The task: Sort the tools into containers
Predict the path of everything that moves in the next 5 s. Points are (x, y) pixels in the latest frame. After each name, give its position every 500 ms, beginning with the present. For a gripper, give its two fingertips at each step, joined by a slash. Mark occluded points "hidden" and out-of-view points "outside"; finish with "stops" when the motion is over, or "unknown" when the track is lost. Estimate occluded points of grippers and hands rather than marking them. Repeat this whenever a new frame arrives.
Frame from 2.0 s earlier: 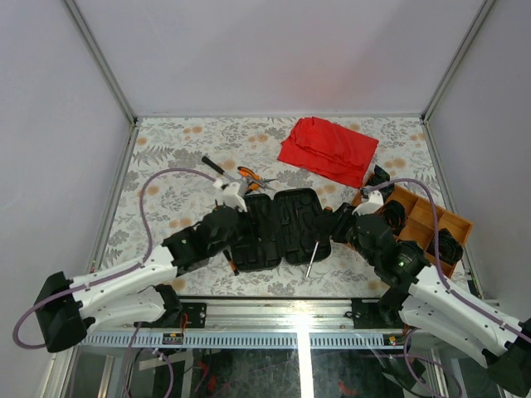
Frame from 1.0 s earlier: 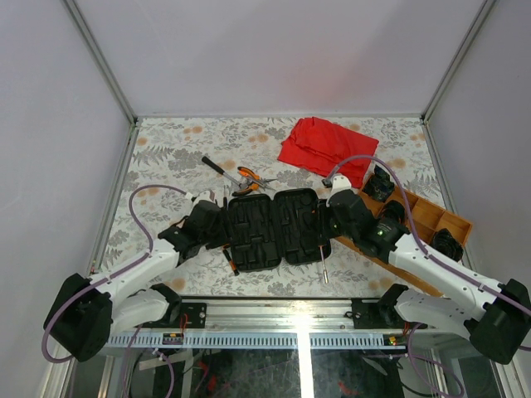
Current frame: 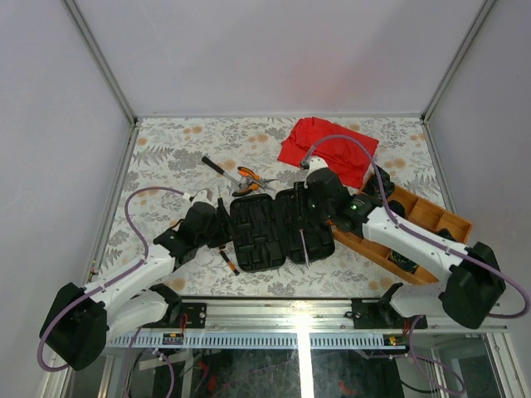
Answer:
long-shaft black and orange screwdriver: (302, 232) (284, 228) (273, 226) stops
robot's right gripper: (292, 209)/(299, 207) (267, 202)/(274, 201) (264, 210)/(271, 209) (262, 204)/(269, 202) (260, 202)/(272, 200) (271, 199)/(281, 197) (277, 213)/(285, 211) (277, 216)/(281, 214) (275, 218)/(279, 215) (281, 218)/(288, 214) (278, 214)/(287, 211)

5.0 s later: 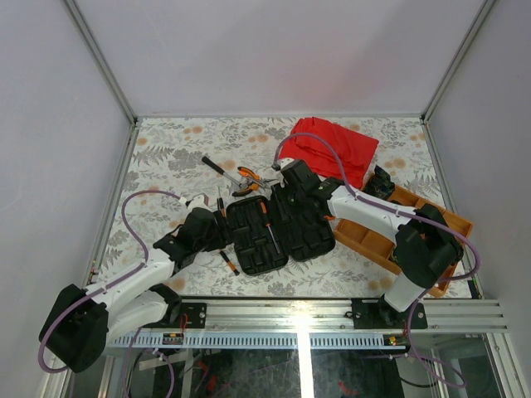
robot's left gripper: (219, 238)/(233, 233) (220, 235)/(233, 230) (220, 229)/(232, 224) (225, 223)/(232, 220) (229, 220)/(232, 219) (231, 220)/(233, 219) (231, 220)/(233, 219) (229, 222)/(233, 221) (222, 222)/(233, 219) (222, 214)/(234, 210) (217, 208)/(237, 201)
robot's right gripper: (278, 214)/(287, 210) (274, 215)/(281, 212) (273, 215)/(280, 212) (272, 215)/(279, 212) (268, 218)/(274, 216) (263, 216)/(268, 214) (264, 212)/(268, 211) (268, 217)/(274, 215) (278, 225)/(283, 222) (288, 237)/(294, 235) (285, 243)/(291, 241)

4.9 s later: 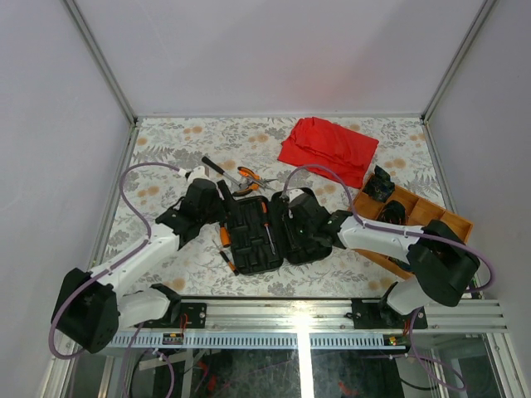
robot's left gripper: (218, 210)/(237, 204) (213, 208)/(238, 198) (232, 207)/(257, 201) (241, 210)/(267, 206) (251, 209)/(274, 206) (261, 211)/(279, 207) (253, 211)/(268, 207) (254, 211)/(263, 209) stops
robot's right gripper: (286, 242)/(291, 240) (288, 250)/(294, 247) (286, 235)/(305, 228) (292, 230)/(317, 224) (295, 232)/(318, 227) (297, 232)/(312, 229) (296, 234)/(308, 232) (296, 236)/(306, 234) (291, 240)/(298, 238) (282, 236)/(286, 236) (272, 239)/(275, 238)

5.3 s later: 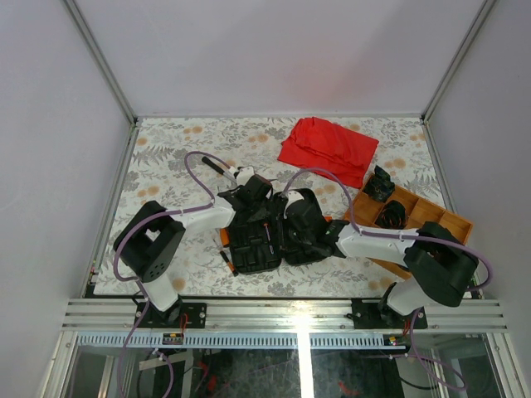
robot's left gripper: (257, 212)/(263, 210) (258, 212)/(263, 210) (258, 211)/(263, 209) (258, 211)/(263, 209) (255, 219)/(259, 217) (256, 218)/(260, 216) (257, 217)/(261, 215) (260, 216)/(264, 214) (260, 215)/(264, 213) (262, 219)/(265, 217) (263, 224)/(267, 222)
robot's right gripper: (270, 241)/(273, 241) (270, 244)/(272, 244) (270, 243)/(271, 243) (270, 242)/(271, 242) (272, 247)/(273, 247) (271, 249)/(271, 249) (271, 248)/(272, 248) (270, 248)/(270, 248) (269, 247)/(269, 247) (278, 250)/(279, 249) (280, 256)/(281, 256)

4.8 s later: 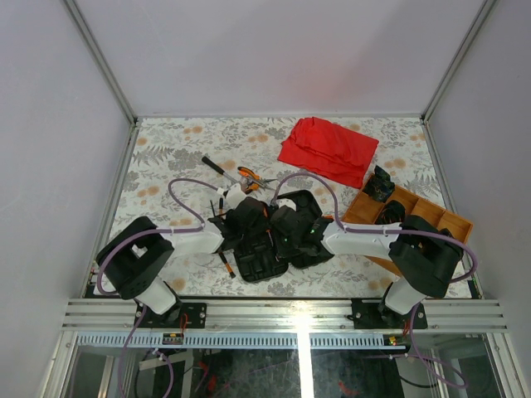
robot's left gripper: (263, 224)/(266, 222) (262, 224)/(266, 222) (260, 226)/(266, 224) (254, 228)/(266, 224) (251, 226)/(268, 221) (250, 226)/(268, 221) (251, 227)/(266, 222) (255, 224)/(262, 221) stops
robot's right gripper: (280, 255)/(280, 255) (280, 255)/(280, 255) (283, 257)/(283, 257) (284, 257)/(286, 257) (286, 256)/(287, 255) (282, 254)/(284, 252) (280, 248)/(286, 245) (286, 251)/(291, 249) stops

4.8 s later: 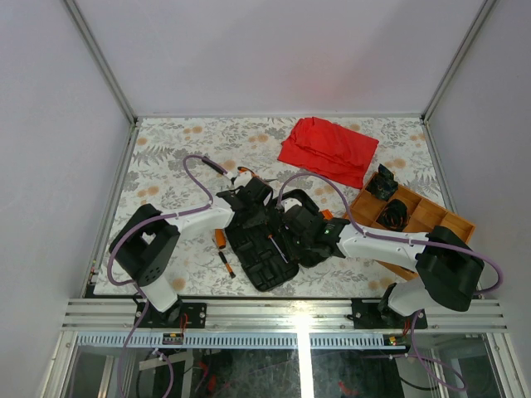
robot's right gripper: (286, 252)/(291, 250) (284, 254)/(288, 252) (283, 250)/(285, 248) (283, 252)/(283, 252) (282, 255)/(282, 255) (279, 252)/(279, 252) (276, 252)/(276, 252) (276, 251)/(276, 251) (276, 254)/(276, 254) (273, 253)/(273, 253) (268, 251)/(268, 251)

